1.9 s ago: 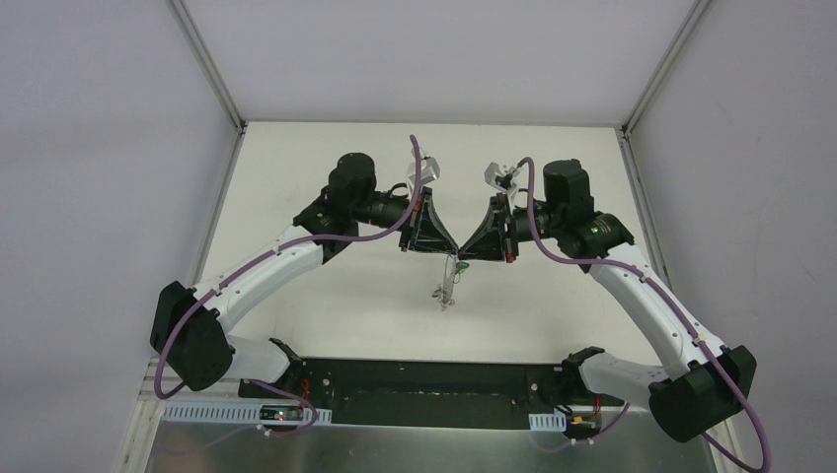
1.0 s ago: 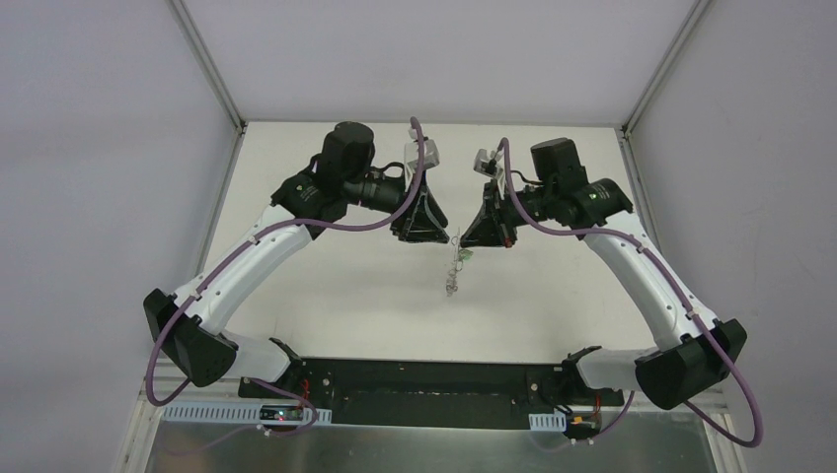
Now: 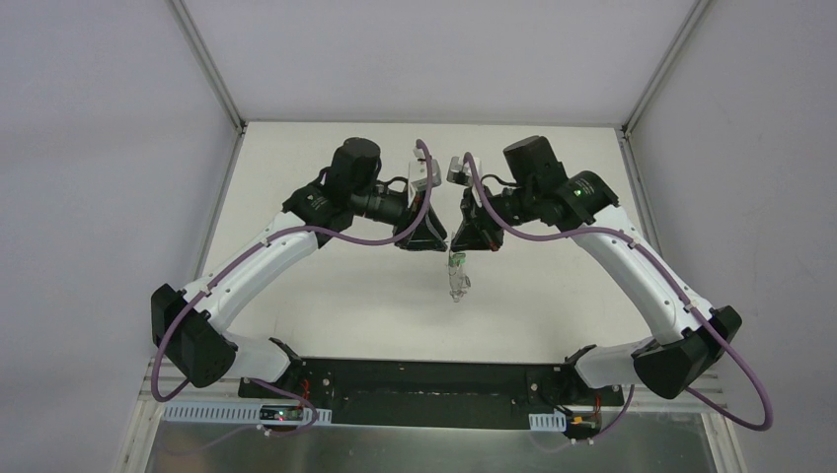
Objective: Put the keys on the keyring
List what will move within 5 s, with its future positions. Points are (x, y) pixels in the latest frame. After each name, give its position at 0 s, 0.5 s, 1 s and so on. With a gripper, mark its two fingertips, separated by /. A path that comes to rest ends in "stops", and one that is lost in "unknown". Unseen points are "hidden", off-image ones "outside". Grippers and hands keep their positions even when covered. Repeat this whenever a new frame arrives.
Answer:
key with black tag: (466, 282) (455, 284) (429, 284) (464, 282) (447, 288) (433, 277) (435, 273) (454, 280) (448, 279) (447, 284) (449, 289)
robot's left gripper: (448, 236)/(449, 245) (450, 237)/(450, 243) (452, 242)/(452, 242) (453, 240)/(453, 240) (459, 237)/(459, 237) stops
robot's right gripper: (452, 247)/(452, 247) (452, 245)/(452, 245) (452, 246)/(452, 246) (461, 240)/(462, 236) (466, 253)/(469, 236) (466, 251)/(466, 247) (465, 250)/(465, 250) (464, 251)/(464, 251) (456, 254)/(456, 254) (459, 252)/(459, 247) (468, 239)/(469, 232)

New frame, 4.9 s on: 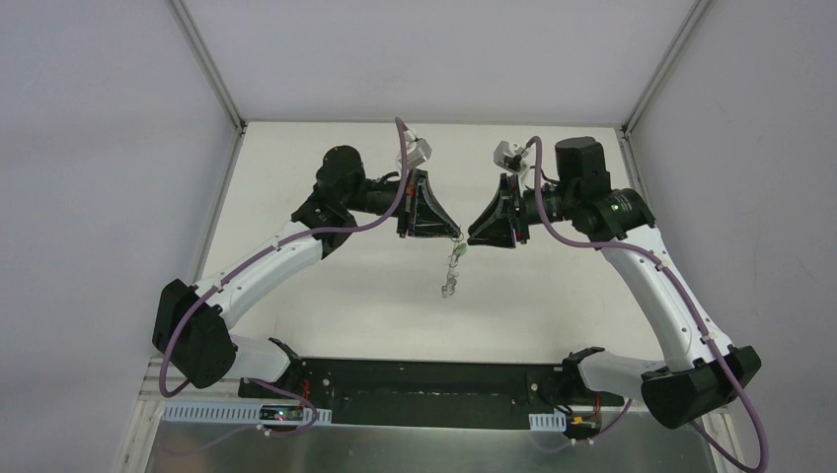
key with black tag: (447, 289) (464, 287) (441, 275) (443, 279) (457, 276) (448, 280) (445, 284) stops

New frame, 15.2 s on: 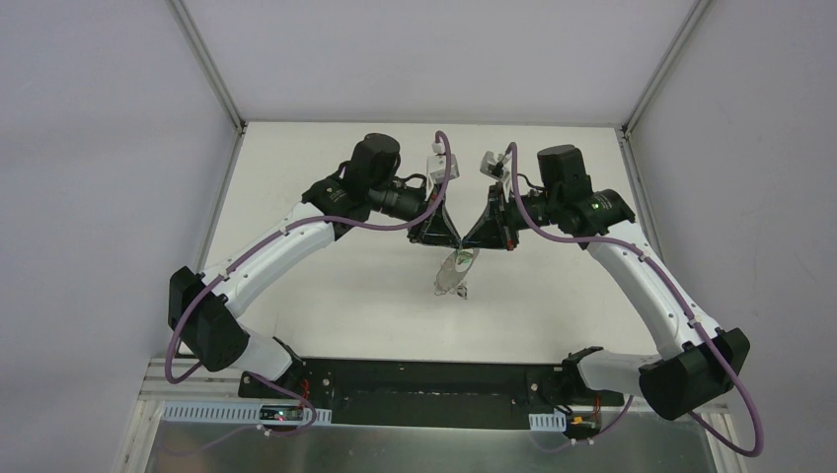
metal keyring plate with small rings: (454, 270) (453, 270) (455, 269) (460, 268) (447, 259) (443, 253) (449, 261) (450, 270) (446, 273) (451, 271) (455, 269)
key with black tag: (462, 291) (451, 287) (450, 287) (455, 288) (418, 268) (412, 241) (425, 253) (439, 264) (444, 284) (445, 288) (446, 280)

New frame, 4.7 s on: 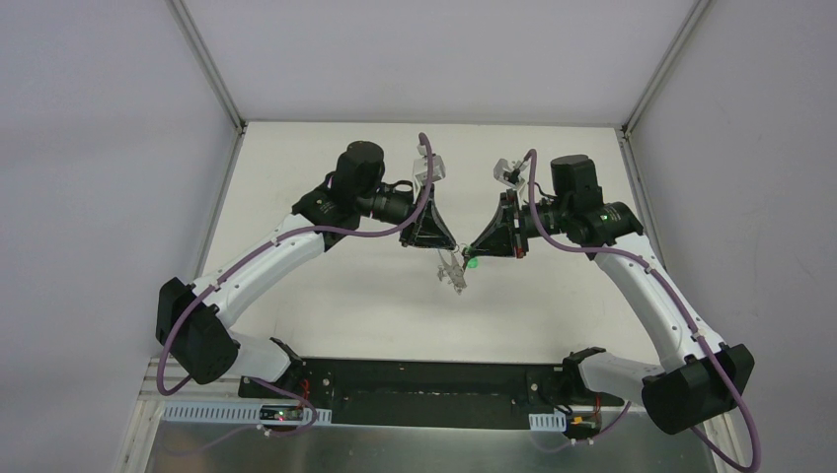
metal keyring plate with small rings: (451, 268) (458, 270) (465, 269) (461, 273) (459, 278) (468, 281) (478, 278) (486, 273) stops
key with green tag: (471, 261) (474, 259) (473, 257) (472, 258) (478, 259) (490, 262) (506, 260) (520, 257) stops
key with black tag: (442, 274) (448, 284) (467, 290) (460, 298) (448, 306) (455, 319) (462, 316) (468, 307) stops
robot's left gripper: (456, 243)/(456, 243) (448, 232)/(448, 254) (442, 229)/(445, 258) (449, 238)/(452, 258) (449, 255)/(449, 255) (446, 245)/(449, 255) (417, 231)/(428, 249) (408, 229)/(420, 249) (397, 223)/(412, 248) stops
robot's right gripper: (470, 250)/(470, 250) (472, 250)/(472, 250) (470, 246)/(470, 246) (469, 246)/(469, 246) (473, 248)/(473, 248) (489, 252)/(489, 252) (511, 252)/(511, 252) (519, 247)/(520, 247) (524, 245)/(535, 241) (525, 254)/(537, 249) (521, 254)/(535, 247)

